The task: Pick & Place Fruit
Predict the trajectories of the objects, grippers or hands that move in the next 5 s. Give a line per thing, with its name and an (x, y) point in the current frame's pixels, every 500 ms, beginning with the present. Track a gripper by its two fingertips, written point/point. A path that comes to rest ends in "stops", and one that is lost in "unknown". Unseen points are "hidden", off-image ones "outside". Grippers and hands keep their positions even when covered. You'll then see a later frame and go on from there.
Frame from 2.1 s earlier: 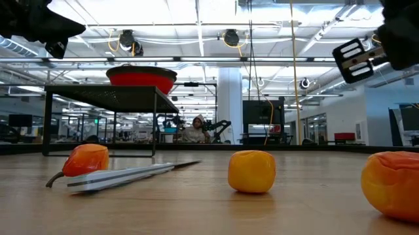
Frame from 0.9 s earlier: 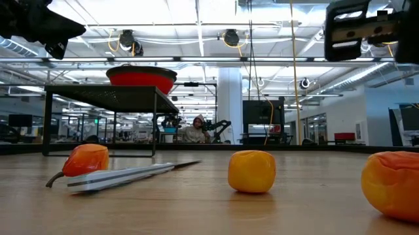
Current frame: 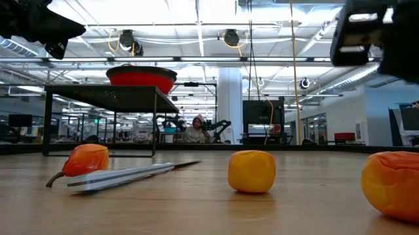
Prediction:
red-orange toy pepper: hidden hidden hidden hidden hidden (238, 32) (217, 11) (219, 15) (221, 7) (218, 5) (216, 5)
robot's left gripper: (84, 29)/(83, 27) (84, 30)/(83, 27) (84, 29)/(83, 27) (84, 29)/(83, 27) (84, 29)/(83, 27) (84, 29)/(83, 27) (85, 28)/(83, 27) (85, 28)/(83, 27) (85, 24)/(83, 22) (85, 24)/(83, 22) (87, 9)/(85, 6)
robot's right gripper: outside outside outside outside (356, 84)/(327, 81) (242, 36)/(239, 38) (210, 4)/(210, 14) (218, 10)/(217, 21) outside/(219, 8) outside/(217, 10) outside/(209, 4)

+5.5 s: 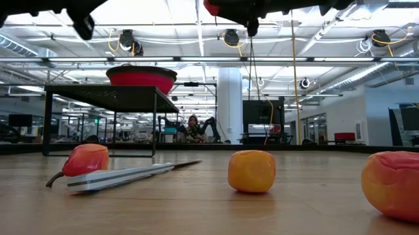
red-orange toy pepper: (213, 6) (218, 1) hidden hidden hidden hidden hidden (238, 1) (219, 5) (197, 3) (186, 7)
robot's left gripper: outside outside outside outside outside outside outside outside (228, 7)/(226, 3) outside (190, 6)/(193, 2)
robot's right gripper: (209, 2)/(210, 10) outside/(212, 1) outside outside outside outside outside outside outside/(264, 24) (298, 47)/(292, 64) (298, 26)/(298, 27)

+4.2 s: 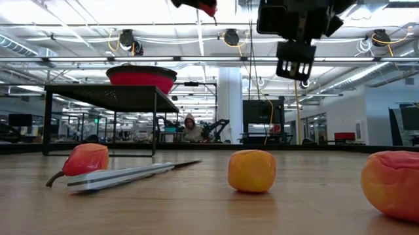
red-orange toy pepper: (208, 8) (192, 0) (183, 11) (174, 34) (166, 56) hidden hidden hidden hidden hidden hidden
robot's left gripper: (215, 7)/(215, 3) outside (187, 14)/(190, 10) (173, 40)/(177, 38) (168, 58)/(172, 55) (162, 72)/(166, 70) (163, 78)/(167, 76) (163, 81)/(167, 79) (163, 85)/(168, 83) (159, 86)/(167, 84) (162, 54)/(171, 48)
robot's right gripper: (286, 6)/(281, 40) (299, 48)/(294, 58) (305, 10)/(304, 10) outside outside outside outside outside outside outside outside

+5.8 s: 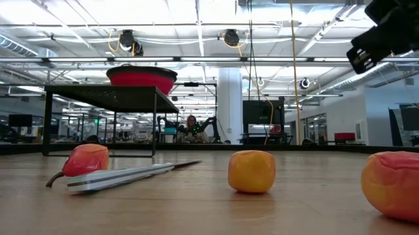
red-orange toy pepper: (85, 162) (85, 162) (85, 162) (85, 162) (85, 162) (85, 162) (85, 162) (85, 162) (85, 162) (85, 162) (108, 130)
robot's left gripper: outside outside outside (89, 48)/(88, 29) (88, 98)/(63, 96) (122, 103)/(91, 103) (128, 128)/(76, 134) (116, 139)/(62, 147) (121, 165)/(68, 175) (104, 173)/(67, 179) (133, 150)/(115, 154)
robot's right gripper: (355, 42)/(355, 42) (349, 67)/(349, 67) stops

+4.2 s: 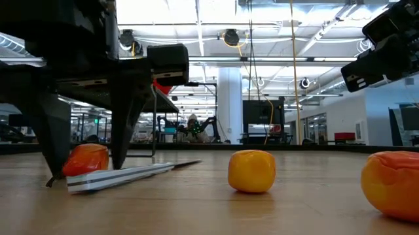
red-orange toy pepper: (85, 162) (84, 162) (124, 108) (158, 61) (182, 23) hidden hidden hidden (194, 6) (178, 35) (161, 51)
robot's left gripper: (115, 171)/(61, 180) (101, 174)/(75, 178) (138, 121)/(124, 125) (158, 62)/(152, 66) (179, 27)/(183, 24) outside outside outside (196, 11)/(201, 3) (184, 36)/(189, 31) (157, 60)/(162, 59)
robot's right gripper: (349, 68)/(348, 68) (349, 68)/(348, 68) (349, 68)/(348, 68) (348, 67)/(348, 67) (348, 67)/(348, 67) (349, 68)/(349, 68) (349, 68)/(349, 68) (349, 68)/(349, 68) (349, 67)/(349, 68) (345, 54)/(345, 54) (333, 62)/(333, 62)

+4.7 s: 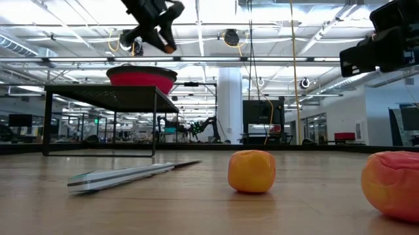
red-orange toy pepper: (170, 48) (156, 53) (142, 59) (135, 63) (132, 66) hidden hidden hidden hidden hidden hidden
robot's left gripper: (172, 51)/(177, 48) (147, 60)/(152, 59) (136, 65)/(140, 64) (134, 69)/(134, 69) (132, 71)/(131, 72) (132, 72)/(131, 73) (149, 38)/(152, 37) outside outside outside outside
robot's right gripper: (344, 55)/(344, 55) (330, 64)/(330, 64) (330, 64)/(330, 64) (330, 65)/(330, 65) (330, 65)/(330, 65) (330, 65)/(330, 65) (330, 65)/(330, 65) (330, 65)/(330, 65) (330, 64)/(330, 64) (331, 64)/(331, 64) (334, 62)/(333, 62)

